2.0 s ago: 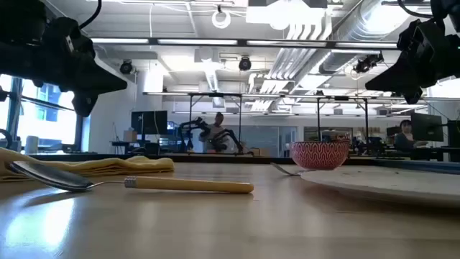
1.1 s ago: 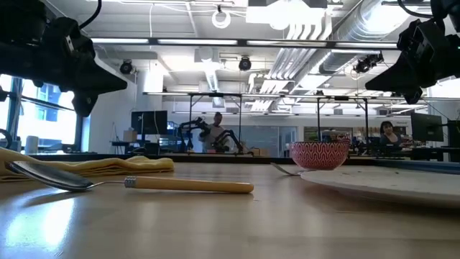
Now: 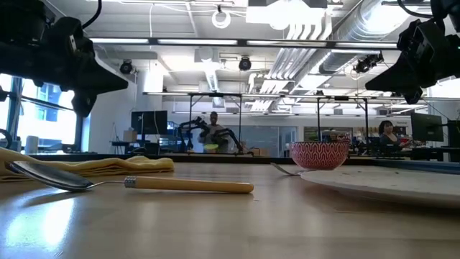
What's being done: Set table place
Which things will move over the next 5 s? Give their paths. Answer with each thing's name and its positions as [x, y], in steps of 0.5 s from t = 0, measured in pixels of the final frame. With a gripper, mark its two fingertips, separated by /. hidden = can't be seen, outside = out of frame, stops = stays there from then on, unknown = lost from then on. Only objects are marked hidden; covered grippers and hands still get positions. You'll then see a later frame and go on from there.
white plate: [413, 184] [413, 184] [413, 184] [413, 184] [413, 184] [413, 184] [413, 184] [356, 178] [326, 176] [308, 175] [289, 174]
robot's left gripper: [128, 86]/[128, 86] [129, 84]/[129, 84] [133, 42]/[133, 42] [159, 51]/[159, 51] [151, 52]/[151, 52] [143, 69]/[143, 69] [144, 76]/[144, 76] [142, 76]/[142, 76] [137, 79]/[137, 79] stops
robot's right gripper: [365, 89]/[365, 89] [365, 89]/[365, 90] [362, 82]/[362, 82] [357, 74]/[357, 74] [350, 85]/[350, 85] [415, 114]/[415, 114] [458, 191]/[458, 191] [345, 186]/[345, 186] [257, 166]/[257, 166] [274, 161]/[274, 161] [293, 168]/[293, 168]

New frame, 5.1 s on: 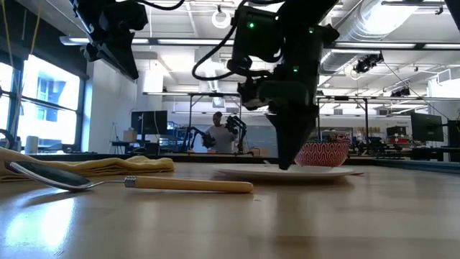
white plate: [285, 173] [285, 173] [280, 173] [258, 173] [262, 173] stops
red patterned bowl: [319, 155] [319, 155] [319, 155] [319, 155] [319, 155] [319, 155] [319, 155] [296, 114] [279, 98] [272, 119] [264, 141]
robot's right gripper: [284, 168]/[284, 168] [305, 170]/[305, 170] [293, 185]/[293, 185] [261, 145]/[261, 145] [317, 97]/[319, 97] [337, 137]/[343, 136] [335, 158]/[340, 158] [323, 144]/[323, 144] [287, 88]/[287, 88] [273, 140]/[273, 140] [282, 147]/[282, 147]

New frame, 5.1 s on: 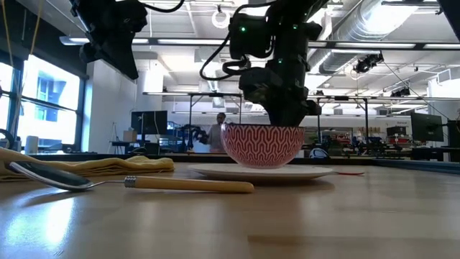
fork with red handle: [315, 170] [315, 170] [315, 170] [315, 170] [315, 170] [332, 143] [350, 123] [349, 159] [352, 171] [348, 174] [348, 174]
robot's right gripper: [281, 147]/[281, 147] [274, 153]/[275, 153] [280, 125]/[286, 125] [307, 142]/[310, 142] [316, 172]/[318, 171] [322, 173]/[322, 173] [348, 116]/[348, 116] [342, 166]/[342, 166] [346, 172]/[347, 172] [339, 170]/[348, 170] [331, 107]/[339, 110]

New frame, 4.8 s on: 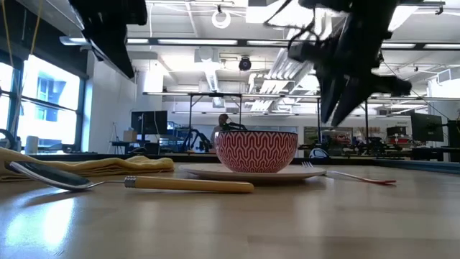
fork with red handle: [348, 174] [348, 174] [342, 174] stops
robot's left gripper: [133, 78]/[133, 78] [144, 77]/[144, 77] [144, 78]/[144, 78] [144, 78]/[144, 78] [143, 78]/[143, 78] [144, 78]/[144, 78] [144, 78]/[144, 78] [142, 80]/[142, 80] [125, 65]/[122, 62] [133, 104]/[110, 96] [144, 161]/[122, 164]
robot's right gripper: [324, 124]/[332, 127] [370, 140]/[371, 140] [386, 185]/[386, 185] [373, 163]/[373, 163] [307, 148]/[307, 148] [284, 161]/[284, 161] [295, 168]/[295, 168] [301, 167]/[301, 167] [297, 104]/[297, 104] [323, 86]/[323, 86] [346, 81]/[346, 81]

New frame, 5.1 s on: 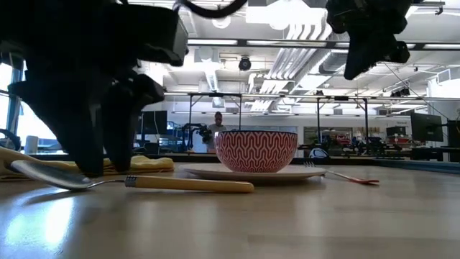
spoon with yellow handle: [129, 181] [131, 181] [144, 75] [205, 27] [228, 37] [227, 45] [228, 44] [242, 34] [266, 6] [277, 0] hidden
robot's left gripper: [133, 169]/[111, 174] [123, 193]/[107, 200] [131, 91]/[130, 91] [190, 30]/[190, 30] [212, 43]/[212, 43] [210, 55]/[210, 55] [210, 47]/[210, 47] [216, 54]/[216, 54] outside outside outside
robot's right gripper: [348, 80]/[348, 80] [353, 74]/[353, 74] [350, 67]/[350, 67] [302, 7]/[302, 11] [274, 14]/[274, 33] [276, 42]/[276, 54] [298, 35]/[294, 45] [314, 39]/[312, 45] [326, 6]/[328, 16] outside outside

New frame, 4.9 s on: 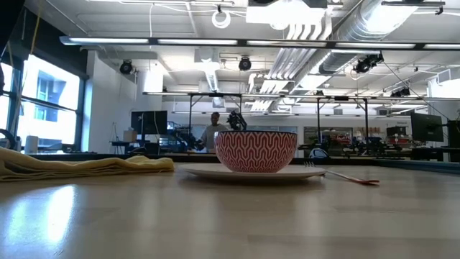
spoon with yellow handle: hidden hidden [284, 64] [268, 102] [270, 125] [270, 133] [270, 134] [269, 136] [268, 132] [266, 137] [266, 138]
robot's left gripper: outside outside outside outside outside outside outside outside outside outside [165, 47]/[165, 45]
robot's right gripper: outside outside [285, 35]/[286, 35] [261, 78]/[261, 78] [269, 96]/[269, 96] [267, 107]/[270, 111] [266, 106]/[272, 113] [268, 113]/[275, 121] [261, 96]/[270, 107] [292, 77]/[301, 80] [334, 23]/[335, 23]

